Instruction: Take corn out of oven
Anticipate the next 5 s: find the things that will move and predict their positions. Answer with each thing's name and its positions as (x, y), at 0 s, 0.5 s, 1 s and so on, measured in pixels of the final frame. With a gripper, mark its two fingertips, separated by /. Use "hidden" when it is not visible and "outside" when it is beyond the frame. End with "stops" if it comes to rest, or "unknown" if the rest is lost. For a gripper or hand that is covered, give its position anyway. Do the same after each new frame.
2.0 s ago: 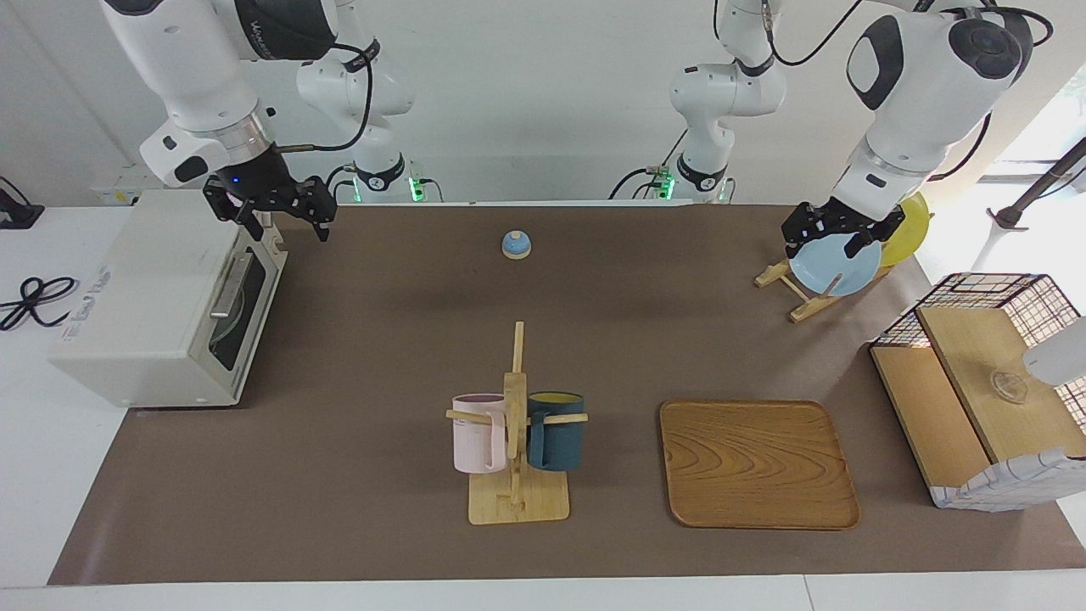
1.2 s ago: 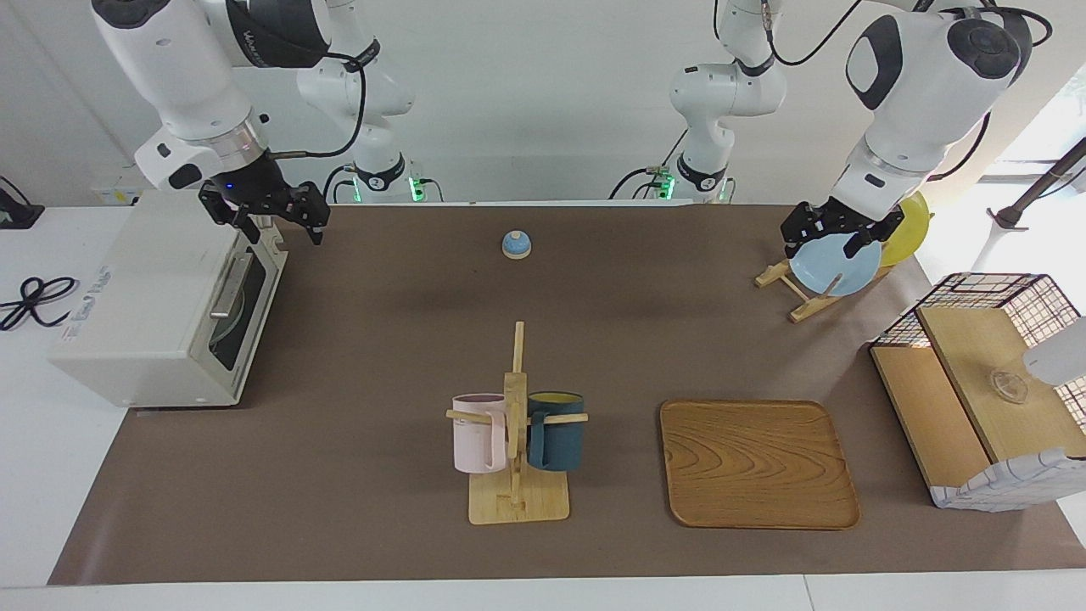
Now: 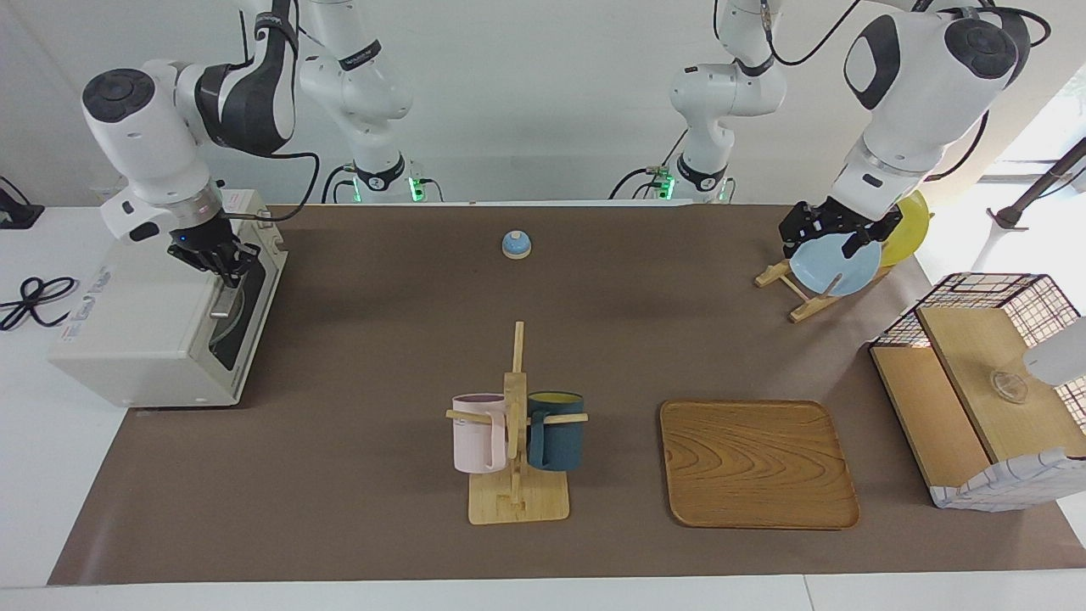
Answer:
oven door with glass window: (241, 309) (241, 309) (248, 309) (259, 310) (279, 317) (290, 324) (294, 330) stops
pale green plate: hidden hidden hidden (210, 312) (223, 312) (233, 314) (238, 316) stops
yellow corn cob: hidden hidden hidden (205, 307) (218, 307) (228, 307) (235, 309) (244, 311) stops
robot's right gripper: (233, 283)/(234, 284) (233, 286)/(234, 286) (244, 288)/(245, 288) (277, 296)/(277, 296) (317, 314)/(317, 314) (334, 327)/(334, 327) (341, 335)/(342, 335) (350, 341)/(351, 341) (341, 317)/(355, 318) (293, 308)/(310, 310) (289, 308)/(306, 309)

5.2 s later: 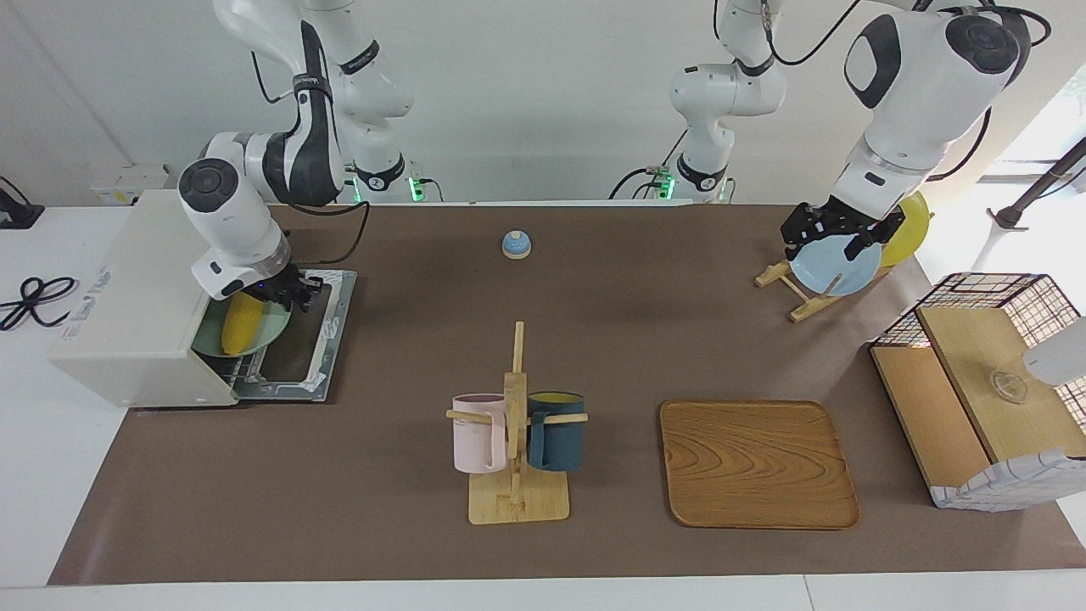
pale green plate: (243, 316) (243, 313) (255, 312) (313, 313) (411, 306) (501, 316) (509, 327) stops
yellow corn cob: (244, 314) (243, 311) (254, 309) (309, 308) (405, 300) (496, 311) (514, 327) stops
robot's left gripper: (794, 257)/(849, 256) (794, 258)/(850, 257) (795, 258)/(850, 257) (795, 258)/(851, 257) (797, 259)/(853, 258) (798, 260)/(854, 259) (799, 261)/(855, 260) (788, 265)/(844, 266) (714, 292)/(767, 297) (603, 311)/(652, 324) (522, 306)/(565, 325)
robot's right gripper: (288, 308)/(305, 308) (283, 306)/(298, 307) (291, 303)/(293, 303) (363, 296)/(364, 296) (459, 289)/(461, 289) (552, 312)/(553, 312) (548, 325)/(561, 326) (488, 327)/(489, 327) (401, 327)/(401, 327) (356, 336)/(356, 336) (347, 340)/(348, 340)

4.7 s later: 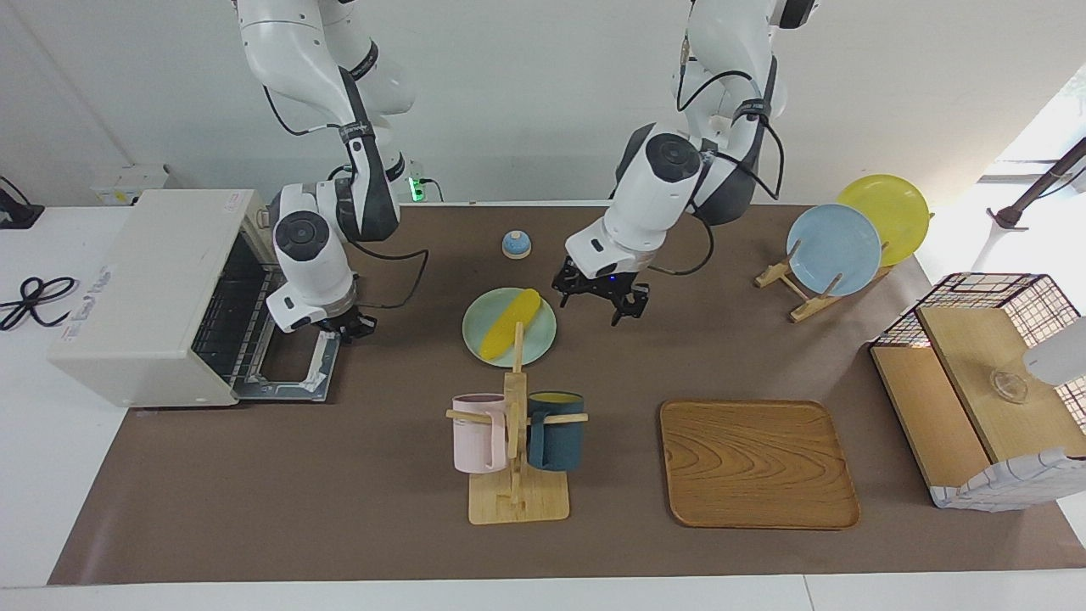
oven door with glass window: (297, 334) (296, 334) (289, 323) (255, 313) (242, 309) stops
yellow corn cob: (511, 324) (511, 324) (509, 324) (507, 325) (505, 326) (502, 325) (526, 328) (631, 335) (737, 366) (760, 438) (762, 470)
robot's left gripper: (566, 307)/(613, 324) (512, 308)/(553, 329) (497, 300)/(533, 325) (499, 307)/(532, 334) (494, 307)/(525, 334) (498, 314)/(517, 329) (513, 317)/(534, 332) (623, 306)/(651, 317) (727, 353)/(755, 356) (740, 434)/(768, 435) (746, 465)/(774, 464)
robot's right gripper: (348, 340)/(348, 340) (345, 340)/(345, 340) (330, 323)/(330, 323) (246, 288)/(246, 288) (233, 285)/(234, 285) (227, 262)/(257, 261) (244, 237)/(304, 230) (275, 226)/(335, 220) stops

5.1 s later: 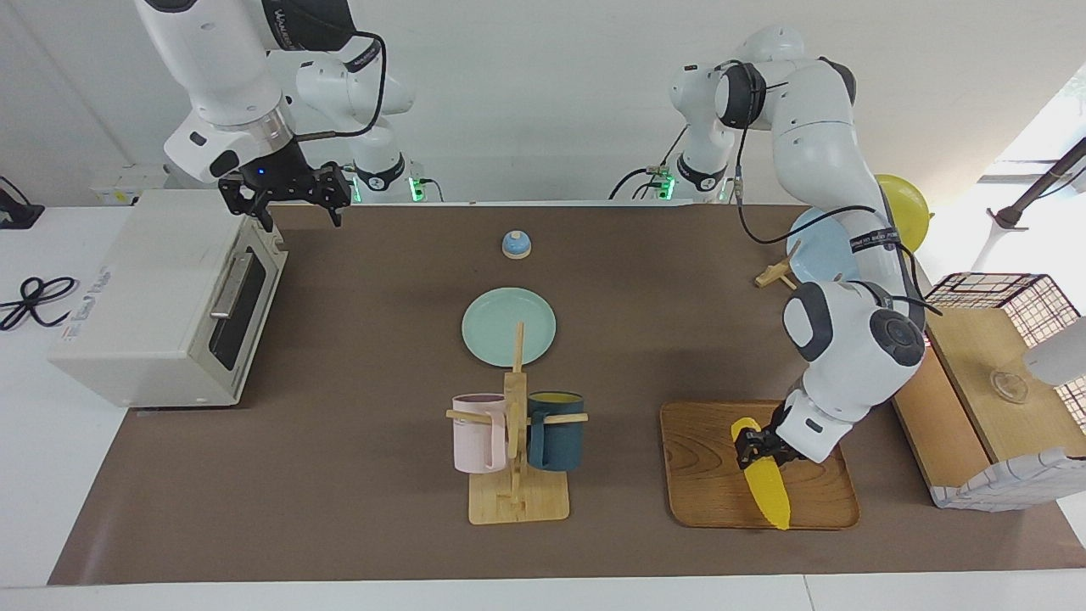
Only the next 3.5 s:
robot's left gripper: (745, 467)/(773, 466) (746, 468)/(781, 468) (747, 453)/(797, 453) (811, 357)/(865, 355) (831, 258)/(886, 254) (811, 235)/(864, 232) stops
robot's right gripper: (272, 227)/(335, 223) (278, 226)/(341, 221) (277, 227)/(340, 222) (273, 225)/(336, 220) (271, 218)/(334, 214) (271, 218)/(335, 215) (253, 215)/(316, 213) (236, 212)/(300, 212)

